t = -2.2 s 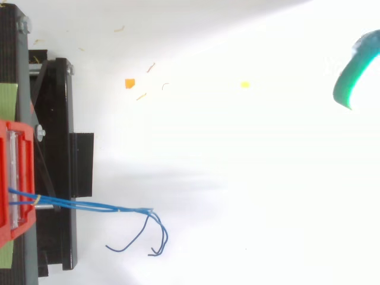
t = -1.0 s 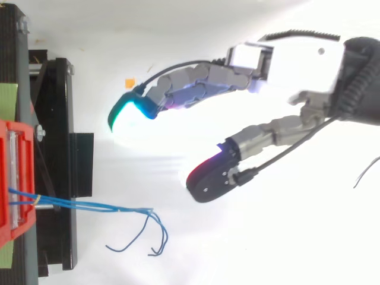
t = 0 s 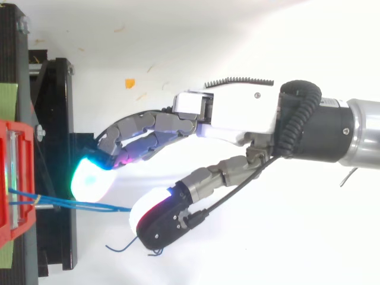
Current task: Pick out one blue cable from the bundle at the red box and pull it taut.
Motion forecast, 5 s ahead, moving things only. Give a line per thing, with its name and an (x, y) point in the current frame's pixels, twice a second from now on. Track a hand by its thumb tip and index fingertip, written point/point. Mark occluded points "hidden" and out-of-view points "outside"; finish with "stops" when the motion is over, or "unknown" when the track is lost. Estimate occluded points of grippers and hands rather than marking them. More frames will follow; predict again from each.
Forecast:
blue cable with tape marker: (100, 208) (100, 208) (100, 203) (101, 195) (102, 196) (101, 195) (101, 188) (100, 193) (101, 193) (103, 186) (103, 179)
blue cable: (102, 208) (102, 208) (102, 204) (103, 195) (103, 197) (103, 196) (103, 186) (102, 192) (104, 192) (105, 185) (106, 178)
blue cable: (103, 210) (103, 210) (103, 224) (102, 252) (97, 265) (95, 268) stops
robot hand with glowing fingertips: (136, 234)/(87, 199) (134, 254)/(87, 223) (129, 253)/(93, 232) (125, 250)/(94, 233) (110, 241)/(90, 234) (96, 227)/(78, 226) (93, 213)/(78, 212) (90, 212)/(81, 217) (97, 213)/(90, 218) (114, 216)/(102, 211) (111, 201)/(110, 203)

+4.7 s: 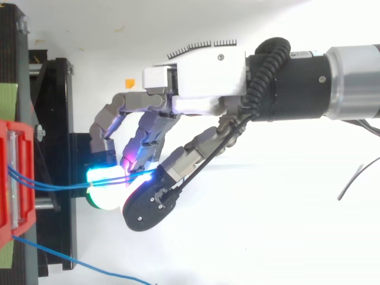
blue cable with tape marker: (103, 182) (103, 178) (104, 171) (107, 166) (108, 163) (107, 160) (107, 157) (108, 154) (109, 151) (109, 149) (110, 145)
blue cable: (106, 180) (107, 176) (107, 172) (109, 169) (110, 166) (110, 164) (110, 161) (111, 156) (113, 151) (112, 153) (114, 164)
robot hand with glowing fingertips: (123, 217)/(107, 207) (103, 191)/(112, 201) (105, 196)/(113, 197) (117, 202)/(120, 192) (126, 208)/(120, 190) (116, 198)/(121, 187) (106, 189)/(121, 183) (100, 179)/(117, 179) (93, 170)/(112, 175) (93, 175)/(114, 174) (104, 186)/(117, 173)

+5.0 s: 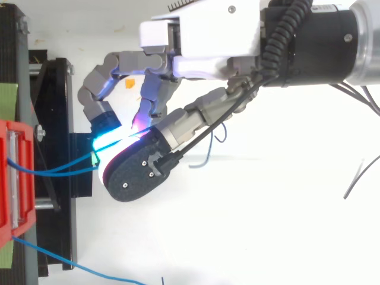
blue cable with tape marker: (110, 145) (112, 147) (108, 150) (108, 151) (108, 149) (108, 150) (141, 161) (141, 166) (135, 171) (129, 176) (128, 178)
blue cable: (114, 164) (114, 176) (99, 198) (88, 202) (78, 216) (74, 219) (81, 205) (77, 211) stops
blue cable: (96, 273) (96, 273) (96, 273) (96, 273) (96, 273) (96, 274) (100, 281) (112, 260) stops
robot hand with glowing fingertips: (104, 186)/(117, 173) (117, 200)/(118, 176) (110, 188)/(112, 178) (95, 169)/(109, 179) (94, 174)/(115, 176) (96, 175)/(117, 175) (175, 179)/(185, 175) (181, 170)/(188, 171) (178, 174)/(180, 174) (174, 177)/(171, 177) (173, 178)/(169, 178)

